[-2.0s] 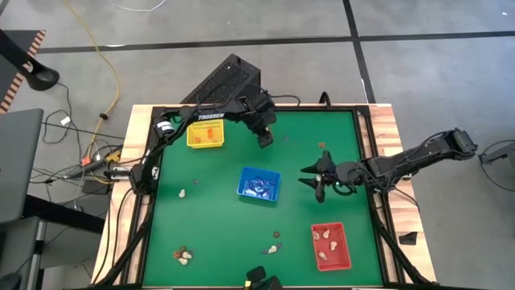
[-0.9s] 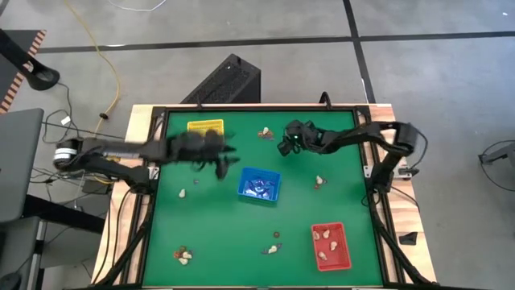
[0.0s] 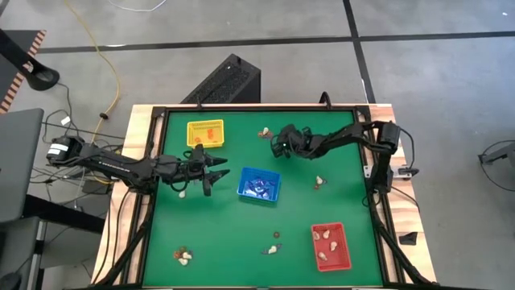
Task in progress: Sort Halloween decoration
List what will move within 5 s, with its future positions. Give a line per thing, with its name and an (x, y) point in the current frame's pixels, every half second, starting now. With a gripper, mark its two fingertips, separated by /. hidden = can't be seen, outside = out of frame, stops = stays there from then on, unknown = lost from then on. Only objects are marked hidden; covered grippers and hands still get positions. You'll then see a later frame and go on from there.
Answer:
robot's left gripper: (228, 160)/(230, 170) (228, 160)/(230, 170) (228, 161)/(230, 170) (228, 161)/(230, 170) (228, 168)/(230, 177) (206, 183)/(210, 190) (184, 188)/(191, 193) (216, 217)/(217, 226) (210, 254)/(209, 266) (193, 263)/(195, 275) (191, 266)/(194, 278)
robot's right gripper: (283, 140)/(289, 137) (282, 140)/(285, 138) (264, 168)/(266, 164) (261, 183)/(264, 177) (267, 194)/(270, 185) (282, 199)/(285, 189) (282, 197)/(285, 187) (282, 196)/(285, 187) (281, 197)/(283, 187) (282, 214)/(284, 204) (282, 219)/(283, 208)

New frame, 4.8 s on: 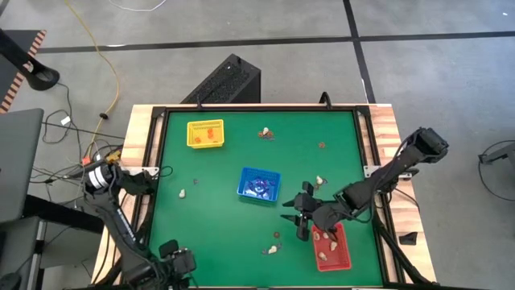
robot's left gripper: (189, 267)/(192, 279) (189, 266)/(191, 278) (188, 255)/(190, 266) (188, 248)/(190, 260) (189, 251)/(189, 263) (190, 249)/(190, 261) (185, 248)/(185, 259) (185, 248)/(184, 259) (185, 248)/(184, 259) (188, 249)/(187, 255) (191, 248)/(191, 253)

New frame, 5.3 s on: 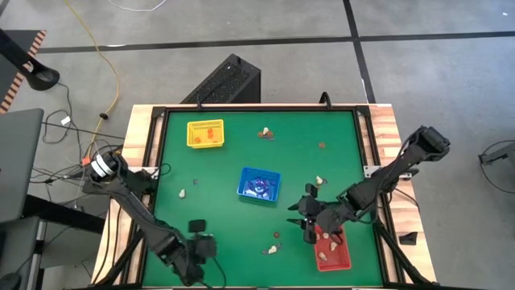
small white skull: hidden (284, 243) (321, 244) (323, 246) stops
robot's left gripper: (213, 249)/(212, 253) (287, 240)/(286, 244) (324, 246)/(323, 250) (327, 239)/(325, 249) (286, 219)/(283, 230) (268, 245)/(265, 256) (269, 247)/(267, 258) (265, 248)/(264, 256) (265, 250)/(264, 253) (264, 250)/(264, 250) (259, 220)/(259, 220)
robot's right gripper: (288, 220)/(289, 209) (308, 208)/(311, 198) (320, 202)/(323, 191) (320, 202)/(323, 192) (316, 199)/(320, 188) (299, 207)/(301, 196) (298, 209)/(300, 198) stops

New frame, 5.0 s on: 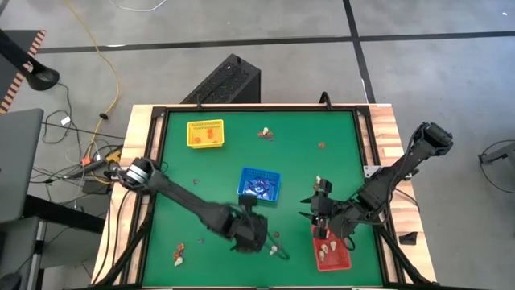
small orange pumpkin: (322, 145) (322, 145) (322, 145) (322, 145) hidden hidden hidden hidden (309, 148) (283, 142) (230, 142)
robot's left gripper: (259, 220)/(259, 220) (264, 183)/(264, 183) (253, 178)/(254, 184) (252, 193)/(254, 200) (255, 207)/(256, 216) (255, 210)/(256, 218) (255, 209)/(256, 217) (255, 209)/(256, 217) (255, 209)/(256, 217) (253, 208)/(254, 216) (232, 201)/(234, 210)
robot's right gripper: (299, 212)/(301, 201) (297, 211)/(299, 200) (300, 210)/(301, 200) (308, 182)/(314, 174) (319, 148)/(327, 144) (319, 143)/(327, 141) (319, 145)/(326, 143) (320, 147)/(327, 145) (317, 147)/(321, 146) (284, 146)/(288, 144) (230, 145)/(233, 142)

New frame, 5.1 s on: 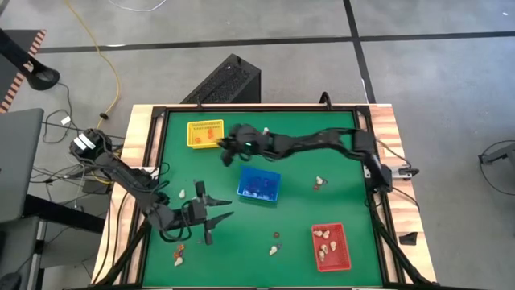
small orange pumpkin: (218, 142) (213, 136) (216, 131) stops
small white skull: (182, 193) (182, 193) (182, 193) (182, 193) hidden hidden hidden (161, 207) (167, 208) stops
robot's left gripper: (232, 203)/(234, 212) (229, 211)/(230, 220) (229, 209)/(231, 218) (243, 186)/(244, 194) (237, 191)/(239, 199) (180, 184)/(187, 187) (175, 190)/(181, 193) (177, 194)/(182, 197) (192, 184)/(198, 187) (191, 179)/(197, 182) (194, 180)/(198, 182)
robot's right gripper: (219, 143)/(222, 140) (212, 135)/(217, 131) (230, 139)/(234, 131) (282, 162)/(286, 152) (304, 188)/(306, 179) stops

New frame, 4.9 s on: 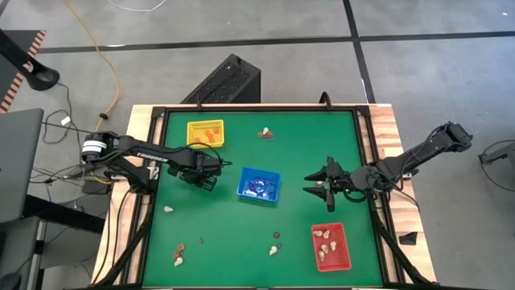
robot's left gripper: (194, 180)/(199, 182) (197, 181)/(198, 181) (210, 181)/(210, 181) (254, 190)/(254, 190) (264, 184)/(264, 184) (254, 181)/(259, 185) (228, 177)/(233, 183) (254, 213)/(254, 220) (247, 211)/(247, 219) stops
robot's right gripper: (303, 189)/(304, 179) (304, 189)/(304, 179) (304, 189)/(304, 179) (304, 189)/(304, 179) (304, 187)/(304, 176) (305, 187)/(305, 176) (300, 184)/(303, 175) (303, 182)/(310, 177) (271, 143)/(277, 138) (264, 135)/(270, 130) (269, 134)/(275, 130)

